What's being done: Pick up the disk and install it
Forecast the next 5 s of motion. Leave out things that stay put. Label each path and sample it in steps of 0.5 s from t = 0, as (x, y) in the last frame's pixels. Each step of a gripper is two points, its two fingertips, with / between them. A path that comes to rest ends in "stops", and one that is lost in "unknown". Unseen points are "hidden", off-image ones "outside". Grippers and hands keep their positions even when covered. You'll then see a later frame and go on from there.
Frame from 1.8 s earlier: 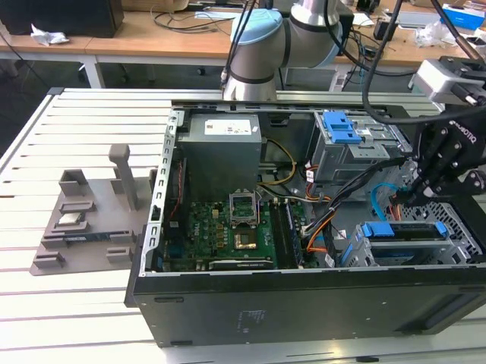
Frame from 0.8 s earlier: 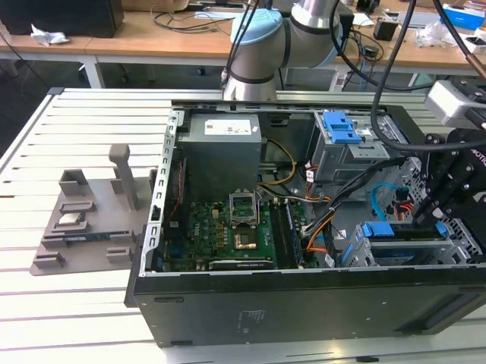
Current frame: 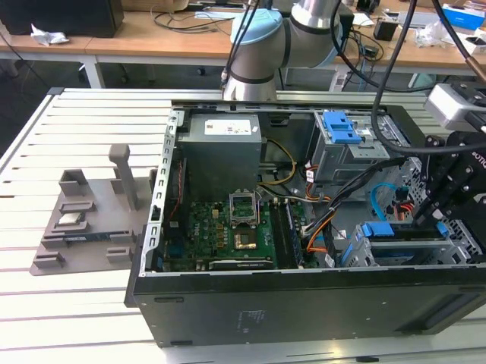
gripper: (424, 216)/(427, 220) (423, 218)/(425, 222) (422, 218)/(425, 222) (428, 200)/(433, 207) (438, 189)/(438, 190) (438, 189)/(438, 190) (437, 189)/(438, 190) (433, 182)/(442, 194) (425, 175)/(433, 186) (411, 175)/(419, 186) (408, 182)/(416, 194)

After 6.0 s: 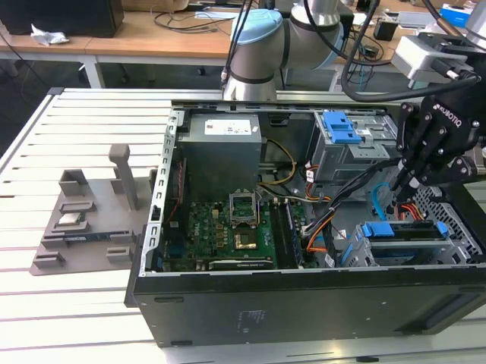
gripper: (403, 188)/(405, 192) (405, 193)/(408, 197) (406, 203)/(409, 206) (408, 211)/(410, 215) (411, 213)/(414, 217) (410, 215)/(413, 218) (410, 214)/(413, 218) (409, 213)/(412, 217) (408, 217)/(410, 220) stops

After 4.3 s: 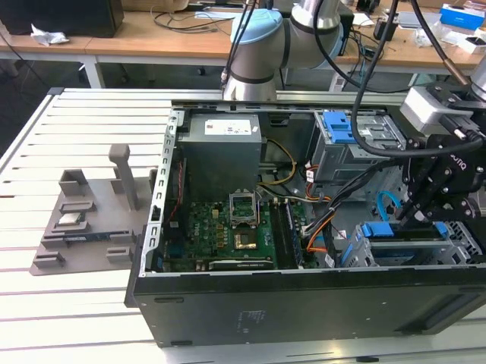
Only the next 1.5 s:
gripper: (407, 218)/(409, 222) (405, 216)/(410, 224) (413, 199)/(419, 207) (419, 189)/(419, 189)

